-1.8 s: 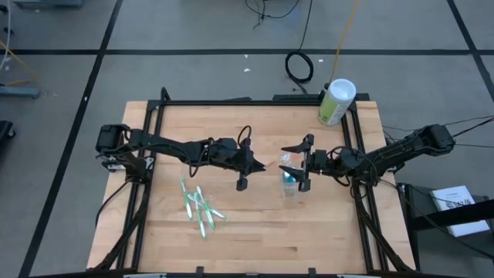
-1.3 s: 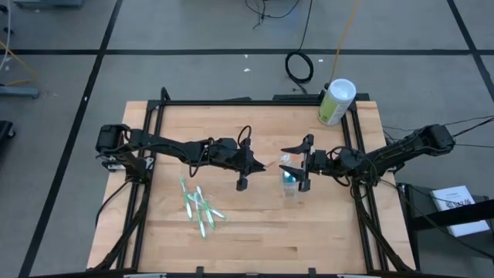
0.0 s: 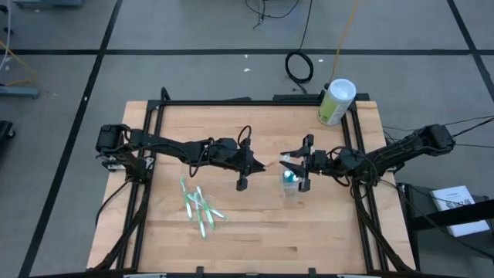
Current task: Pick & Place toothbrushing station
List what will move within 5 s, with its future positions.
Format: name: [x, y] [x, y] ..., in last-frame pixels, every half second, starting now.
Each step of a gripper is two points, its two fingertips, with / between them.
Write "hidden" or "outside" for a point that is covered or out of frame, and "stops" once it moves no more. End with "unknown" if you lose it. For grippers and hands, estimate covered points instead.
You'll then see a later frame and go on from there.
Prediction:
pink toothbrush: [272, 163] [272, 163] [272, 163] [272, 163] [272, 163] [275, 162] [283, 161] [290, 160] [296, 156] [299, 154] [296, 157]
robot's left gripper: [265, 168]/[265, 169] [265, 168]/[265, 169] [265, 168]/[265, 169] [265, 163]/[265, 169] [264, 160]/[265, 172] [258, 162]/[259, 175] stops
robot's right gripper: [280, 160]/[281, 154] [280, 159]/[281, 155] [280, 159]/[280, 155] [280, 159]/[280, 155] [280, 159]/[280, 155] [282, 159]/[282, 155] [288, 157]/[289, 153] [296, 153]/[297, 149] [304, 153]/[305, 149] [308, 148]/[309, 145] [303, 152]/[304, 149]

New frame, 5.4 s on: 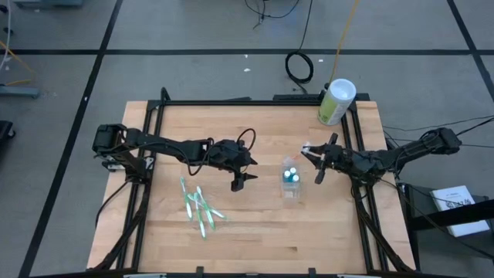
green toothbrush: [186, 198] [186, 198] [186, 198] [186, 198] [186, 198] [186, 198] [186, 198] hidden [186, 198] [193, 197] [199, 187]
robot's left gripper: [257, 164]/[257, 176] [258, 163]/[258, 176] [258, 163]/[258, 176] [258, 163]/[258, 176] [240, 159]/[241, 172] [207, 175]/[213, 186] [189, 197]/[200, 204] [178, 208]/[191, 209] [180, 212]/[193, 213] [189, 212]/[193, 212] [187, 202]/[188, 202]
robot's right gripper: [302, 151]/[303, 148] [301, 156]/[302, 153] [301, 156]/[302, 153] [300, 157]/[304, 148] [313, 155]/[314, 141] [313, 157]/[314, 141] [316, 154]/[319, 139] [320, 151]/[325, 135] stops

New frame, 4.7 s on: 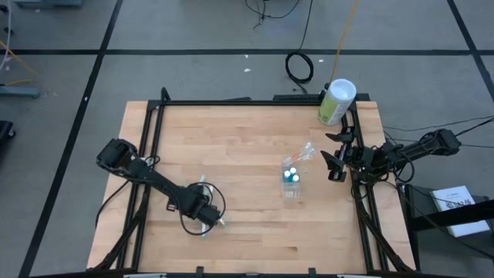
green toothbrush: [198, 196] [200, 181] [241, 183] [265, 175] [272, 168] [272, 166] [272, 166] [273, 166] [274, 166] [276, 166] [284, 171]
robot's left gripper: [191, 211]/[192, 211] [189, 195]/[189, 195] [239, 194]/[239, 195] [256, 173]/[256, 173] [265, 171]/[265, 172] [265, 171]/[265, 171] [265, 171]/[265, 171] [265, 171]/[265, 171] [265, 170]/[265, 172] [265, 169]/[266, 177] [254, 162]/[255, 176]
robot's right gripper: [321, 150]/[325, 135] [320, 150]/[325, 135] [316, 153]/[319, 138] [298, 163]/[300, 148] [291, 167]/[293, 153] [283, 173]/[284, 157] [281, 171]/[282, 158] [281, 168]/[282, 161] [281, 166]/[282, 162] [282, 165]/[282, 162] [293, 167]/[293, 164]

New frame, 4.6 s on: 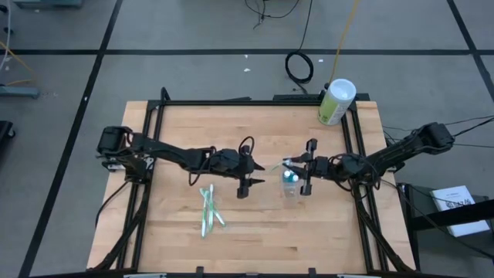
green toothbrush: [276, 166] [285, 173] [294, 180] [296, 182] [293, 185] stops
robot's left gripper: [265, 169]/[265, 180] [253, 162]/[254, 175] [250, 153]/[252, 166] stops
robot's right gripper: [283, 163]/[283, 160] [296, 169]/[296, 166] [301, 180]/[300, 177] [302, 174]/[302, 172] [297, 178]/[297, 176] [292, 175]/[292, 173] [289, 172]/[289, 169] [287, 173]/[287, 171] [287, 173]/[287, 171] [286, 175]/[288, 169] [288, 173]/[291, 164]

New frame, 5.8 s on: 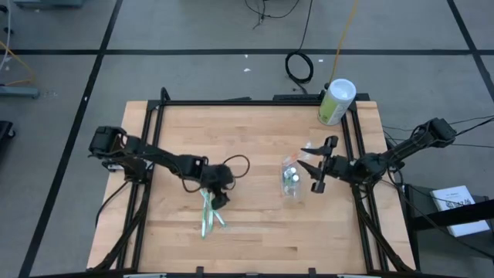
green toothbrush: [211, 208] [211, 208] [211, 208] [211, 208] [218, 199] [225, 191] [230, 184] stops
robot's left gripper: [228, 189]/[230, 200] [213, 180]/[221, 189] [208, 186]/[219, 192] [207, 190]/[216, 195] [211, 187]/[214, 189] [240, 169]/[242, 172] [241, 166]/[244, 171] [222, 180]/[230, 191] [218, 185]/[226, 195] [216, 187]/[224, 197] [216, 187]/[220, 190]

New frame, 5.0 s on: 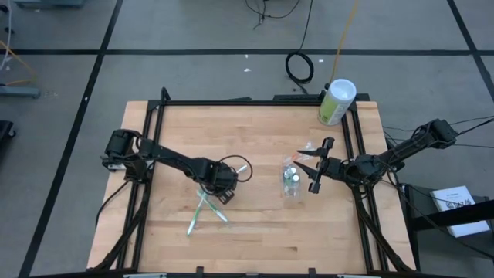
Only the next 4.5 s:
green toothbrush: [231, 180] [235, 160] [257, 154] [265, 167] [272, 172] [272, 170] [272, 169] [272, 169] [281, 175] [295, 184]
robot's left gripper: [216, 187]/[220, 190] [224, 173]/[225, 174] [246, 165]/[246, 165] [256, 173]/[256, 174] [261, 177]/[261, 178] [261, 175]/[261, 177] [261, 174]/[261, 177] [261, 172]/[262, 180] [257, 173]/[257, 188] [248, 172]/[249, 187]
robot's right gripper: [294, 160]/[297, 152] [294, 160]/[297, 152] [295, 154]/[299, 146] [287, 169]/[288, 157] [281, 171]/[281, 157] [279, 169]/[279, 159] [279, 166]/[279, 161] [279, 164]/[279, 163] [285, 167]/[285, 165] [304, 178]/[303, 176]

